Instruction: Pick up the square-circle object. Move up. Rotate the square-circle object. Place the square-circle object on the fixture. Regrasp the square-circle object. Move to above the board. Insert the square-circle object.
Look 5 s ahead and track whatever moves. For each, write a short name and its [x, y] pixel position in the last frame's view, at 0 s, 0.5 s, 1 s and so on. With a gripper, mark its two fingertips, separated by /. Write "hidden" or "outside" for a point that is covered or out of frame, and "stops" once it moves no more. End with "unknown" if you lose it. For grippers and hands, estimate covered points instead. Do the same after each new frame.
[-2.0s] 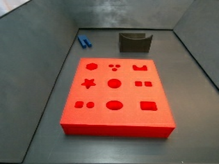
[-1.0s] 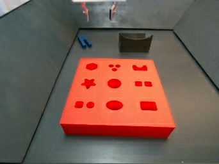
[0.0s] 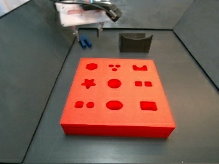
blue square-circle peg: [85, 41] [85, 41] [85, 41] [87, 41] [87, 40] [88, 39] [88, 34] [89, 27] [94, 20] [98, 18] [99, 19]
gripper: [98, 38]/[80, 41] [95, 40]/[78, 44] [98, 43]/[81, 46] [95, 44]/[84, 46] [93, 44]/[85, 46] [94, 43]/[86, 45] [94, 37]/[86, 39] [99, 28]/[91, 29] [103, 21]/[94, 22] stops

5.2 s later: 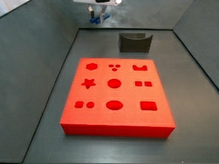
blue square-circle peg: [100, 19] [102, 19] [103, 19] [104, 20] [104, 21] [103, 22] [102, 22] [100, 23] [97, 24] [97, 27] [97, 35]
gripper: [102, 23]/[94, 22] [101, 23]/[95, 21] [100, 24]/[97, 21] [98, 24]/[98, 21] [97, 24]/[100, 21] [95, 24]/[101, 21] [94, 23]/[102, 21] [94, 23]/[102, 22] [94, 22]/[103, 22] [93, 27]/[102, 27] [94, 35]/[102, 35]

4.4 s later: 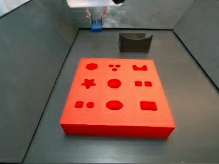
blue square-circle peg: [96, 26] [97, 33] [97, 41] [98, 43] stops
gripper: [93, 25]/[102, 24] [94, 34]/[102, 33] [94, 39]/[102, 38] [90, 41]/[108, 41] [89, 33]/[108, 32] [89, 24]/[108, 23] [88, 25]/[107, 21] [90, 26]/[105, 21] [92, 27]/[103, 20] [96, 27]/[100, 20] [99, 27]/[96, 20]

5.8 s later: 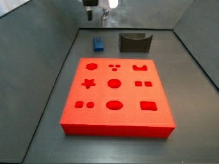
blue square-circle peg: [99, 45] [99, 45] [99, 45] [99, 45] [99, 45] [99, 45] [97, 44] [96, 34] [96, 24] [95, 11] [99, 7]
gripper: [104, 26]/[92, 21] [106, 25]/[90, 22] [107, 24]/[88, 23] [107, 26]/[88, 26] [107, 34]/[88, 34] [107, 40]/[89, 40] [102, 41]/[94, 41] [102, 32]/[94, 32] [103, 22]/[94, 22] [102, 11]/[93, 11] [103, 1]/[93, 1]

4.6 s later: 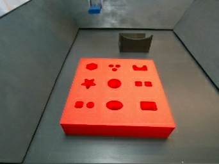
blue square-circle peg: [95, 9] [99, 6] [110, 8] [120, 8] [126, 5] [133, 2] [137, 0] [137, 7] [136, 22] [136, 35] [136, 40]
gripper: [102, 8]/[93, 8] [105, 2]/[96, 3] [116, 7]/[107, 7] [127, 9]/[118, 9] [136, 5]/[126, 6] [142, 2]/[132, 2] [142, 2]/[132, 2] [140, 14]/[130, 13] [139, 30]/[130, 30] [139, 42]/[130, 42] [145, 38]/[126, 38]

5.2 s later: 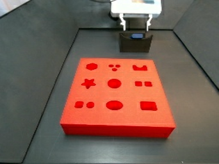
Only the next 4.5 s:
gripper: [146, 33]/[127, 33] [149, 18]/[128, 18] [155, 5]/[131, 3] [157, 2]/outside [156, 1]/outside outside outside outside [147, 14]/[126, 14] [145, 29]/[125, 29]

